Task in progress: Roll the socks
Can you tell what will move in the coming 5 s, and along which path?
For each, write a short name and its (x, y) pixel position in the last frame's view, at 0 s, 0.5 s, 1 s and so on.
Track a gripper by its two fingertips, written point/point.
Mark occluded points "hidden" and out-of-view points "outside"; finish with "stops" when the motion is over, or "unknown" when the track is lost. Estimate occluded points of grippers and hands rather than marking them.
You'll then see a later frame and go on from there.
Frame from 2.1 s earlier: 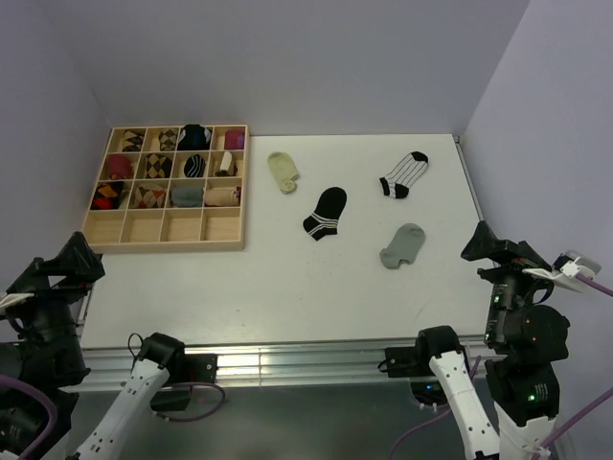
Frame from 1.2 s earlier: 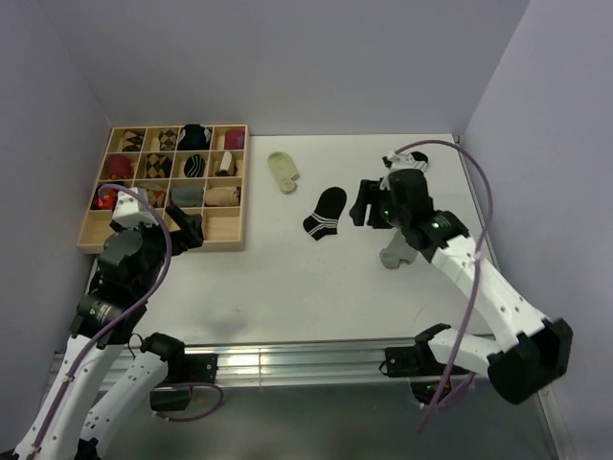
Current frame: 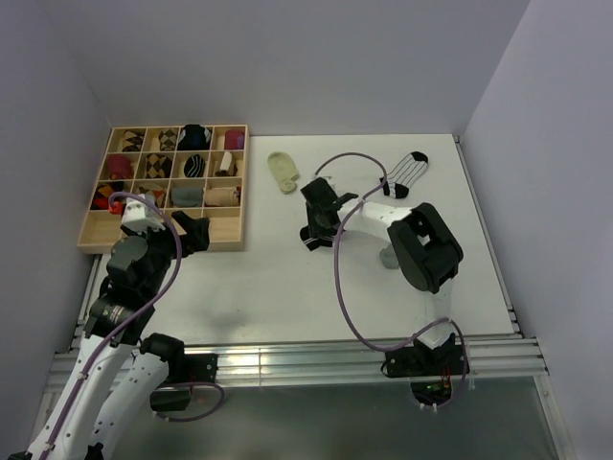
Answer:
black sock with white stripes: (321, 224) (297, 260) (299, 259) (301, 255) (299, 255) (297, 258) stops
robot's left gripper: (173, 224)/(207, 218) (173, 224)/(206, 218) (169, 225)/(202, 218) (169, 225)/(202, 218) (168, 225)/(201, 218) (172, 225)/(205, 218) (209, 243)/(235, 231) (246, 267)/(264, 251) (257, 275)/(272, 262) (263, 264)/(267, 259) (269, 257)/(269, 257)
robot's right gripper: (316, 236)/(328, 234) (288, 262)/(303, 257) (298, 279)/(309, 265) (296, 288)/(303, 273) (290, 276)/(293, 270) (281, 276)/(281, 276) (282, 271)/(282, 271) (281, 273)/(281, 273) (280, 272)/(280, 272) (280, 273)/(280, 273) (280, 278)/(288, 272)

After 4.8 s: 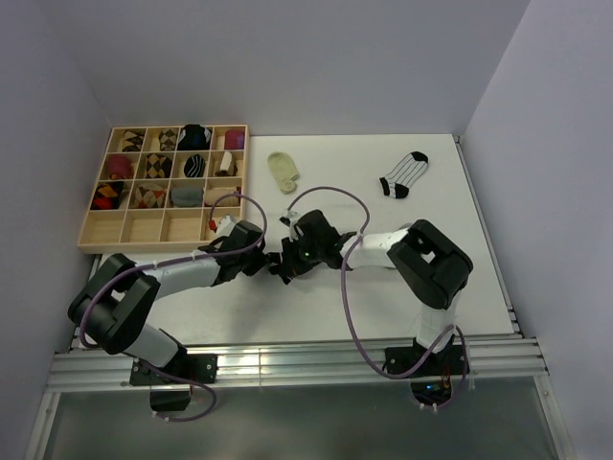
robot's left gripper: (267, 259)/(267, 259) (269, 257)/(269, 257) (271, 261)/(271, 261) (271, 262)/(271, 262) (271, 261)/(271, 261) (260, 259)/(268, 252) (259, 268)/(269, 262) (263, 273)/(274, 268) (268, 261)/(278, 256) (270, 256)/(277, 253) (272, 255)/(278, 252)
robot's right gripper: (280, 273)/(280, 273) (278, 276)/(291, 265) (276, 285)/(289, 271) (277, 278)/(289, 266) (283, 273)/(283, 273) (287, 267)/(287, 267) (285, 271)/(285, 271) (283, 270)/(283, 270) (284, 270)/(284, 270) (284, 266)/(289, 266) (291, 252)/(295, 251)

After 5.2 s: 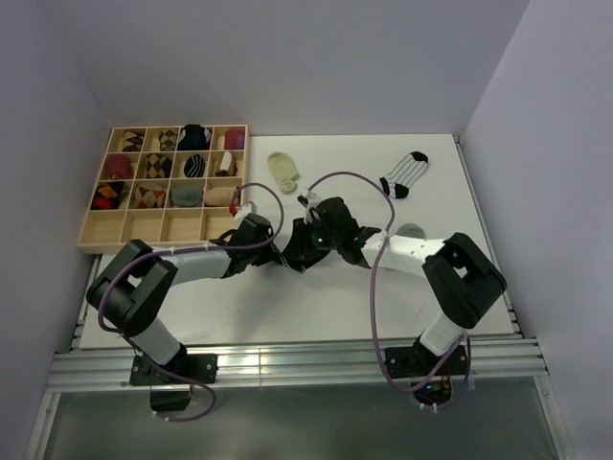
black sock with white stripes: (302, 252) (302, 252) (302, 250) (301, 248) (300, 246) (300, 245) (298, 244) (292, 245) (287, 252) stops
robot's left gripper: (272, 255)/(278, 252) (272, 255)/(278, 252) (272, 255)/(278, 252) (272, 255)/(278, 252) (272, 255)/(278, 252) (272, 255)/(278, 253) (272, 255)/(278, 253) (263, 261)/(270, 258) (248, 255)/(258, 250) (248, 273)/(266, 262) (256, 273)/(270, 263)
robot's right gripper: (284, 253)/(287, 252) (290, 266)/(293, 265) (287, 261)/(295, 256) (293, 267)/(300, 261) (292, 265)/(300, 259) (293, 265)/(302, 258) (293, 265)/(302, 257) (296, 254)/(296, 254) (283, 269)/(283, 269) (280, 272)/(280, 272) (277, 271)/(277, 271)

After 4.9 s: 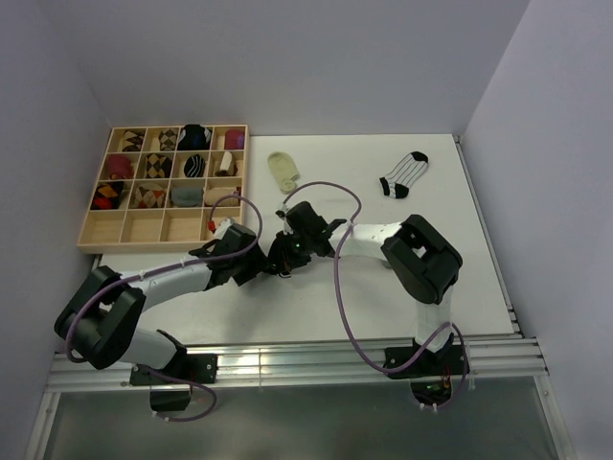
robot's left gripper: (255, 274)/(270, 263) (265, 266)/(265, 266) (260, 255)/(260, 255) (262, 261)/(262, 261) (262, 261)/(262, 261) (255, 252)/(266, 247) (241, 249)/(257, 238) (251, 267)/(266, 256) (258, 266)/(271, 257) (268, 260)/(275, 256) (272, 258)/(279, 254)
robot's right gripper: (278, 271)/(278, 271) (277, 275)/(281, 273) (269, 275)/(281, 263) (269, 278)/(279, 265) (272, 271)/(272, 271) (276, 267)/(276, 267) (278, 271)/(278, 271) (277, 269)/(277, 269) (278, 269)/(278, 269) (277, 267)/(281, 267) (291, 264)/(302, 258)

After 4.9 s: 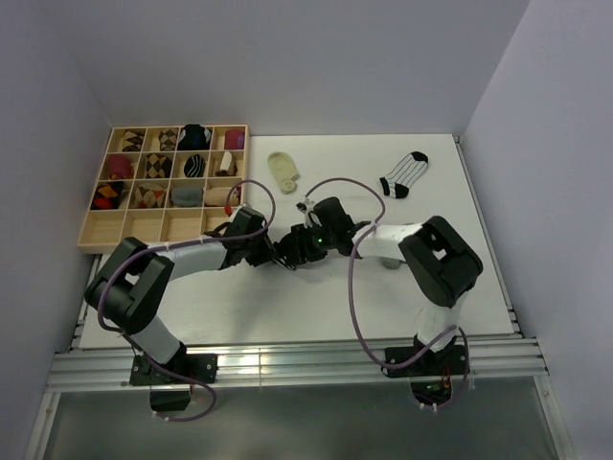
robot's left gripper: (271, 258)/(278, 254) (272, 258)/(279, 255) (272, 259)/(279, 255) (272, 259)/(279, 255) (261, 261)/(277, 252) (259, 264)/(277, 250) (264, 267)/(279, 255) (276, 259)/(277, 258) stops
robot's right gripper: (286, 263)/(296, 261) (286, 273)/(297, 264) (281, 272)/(291, 263) (284, 268)/(285, 267) (289, 263)/(289, 263) (287, 269)/(287, 269) (288, 270)/(288, 270) (290, 269)/(291, 269) (301, 250)/(305, 250) (303, 246)/(306, 246) (296, 249)/(306, 245)

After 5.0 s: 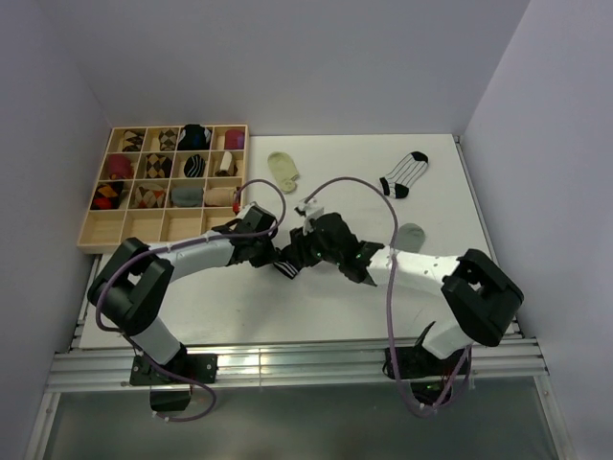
robot's left gripper: (275, 259)/(276, 259) (275, 260)/(276, 259) (276, 260)/(276, 259) (276, 260)/(277, 259) (275, 258)/(276, 257) (260, 249)/(281, 238) (255, 266)/(275, 253) (264, 267)/(281, 256) (275, 260)/(281, 256) (278, 256)/(283, 254) (278, 256)/(283, 254)
robot's right gripper: (289, 253)/(299, 247) (282, 281)/(290, 273) (282, 277)/(290, 268) (282, 277)/(291, 269) (286, 268)/(286, 268) (288, 268)/(288, 268) (291, 269)/(291, 269) (293, 268)/(293, 268) (294, 267)/(294, 267) (293, 256)/(302, 252) (293, 271)/(303, 263)

